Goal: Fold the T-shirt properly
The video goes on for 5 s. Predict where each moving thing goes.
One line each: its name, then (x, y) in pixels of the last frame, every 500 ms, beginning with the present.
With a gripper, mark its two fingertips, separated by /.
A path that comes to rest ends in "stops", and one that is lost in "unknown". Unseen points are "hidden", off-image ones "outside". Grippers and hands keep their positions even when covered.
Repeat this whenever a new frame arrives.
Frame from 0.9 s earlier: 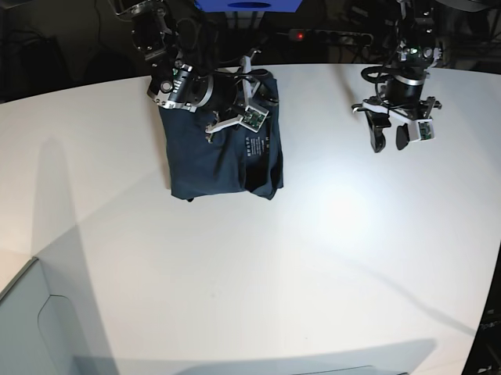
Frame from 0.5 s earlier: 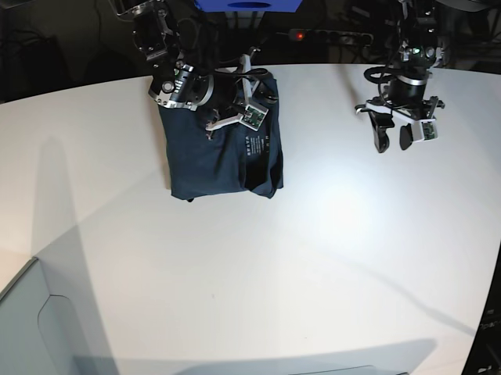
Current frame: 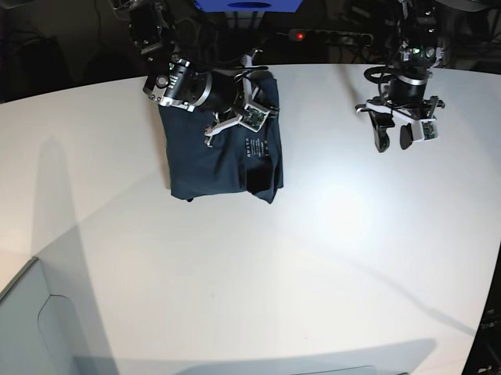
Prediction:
dark navy T-shirt: (223, 139) (227, 138) (228, 138) (229, 138) (229, 138) (229, 138) (220, 138) (214, 139) (214, 139) (214, 139) (210, 140)
left gripper: (279, 110)/(275, 114) (297, 90)/(293, 94) (296, 83)/(292, 88) (241, 121)/(193, 143) (202, 141)/(142, 161) (202, 135)/(144, 157) (190, 163)/(142, 171) (188, 173)/(177, 176) (175, 160)/(167, 163) (170, 145)/(164, 147) (147, 152)/(141, 155)
right gripper: (381, 152)/(405, 149) (381, 152)/(405, 149) (381, 152)/(405, 149) (370, 151)/(396, 145) (301, 131)/(327, 127) (266, 141)/(294, 138) (252, 136)/(273, 131) (250, 141)/(263, 138) (250, 141)/(263, 139) (252, 142)/(263, 139) (239, 150)/(249, 150)

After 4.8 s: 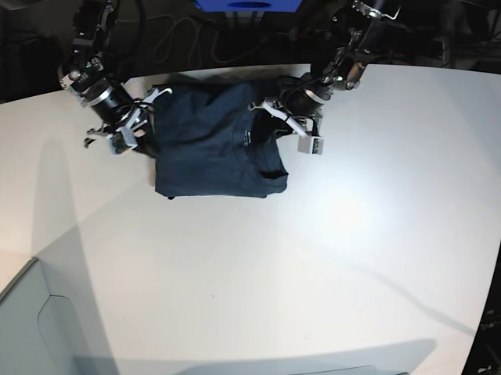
dark navy T-shirt: (215, 140) (201, 140) (188, 139) (179, 139) stops
left gripper: (157, 153)/(152, 155) (131, 151)/(126, 153) (106, 150)/(99, 151) (108, 147)/(102, 148) (154, 144)/(148, 146) (199, 142)/(194, 144) (227, 142)/(222, 145) (212, 143)/(206, 146) (142, 130)/(137, 132) (130, 104)/(125, 106) (120, 76)/(114, 79)
right gripper: (254, 143)/(265, 141) (217, 161)/(226, 162) (179, 179)/(186, 183) (193, 190)/(201, 195) (283, 190)/(297, 195) (373, 190)/(394, 195) (427, 190)/(452, 195) (423, 182)/(448, 187) (411, 148)/(434, 151) (427, 118)/(443, 119) (441, 87)/(449, 84)

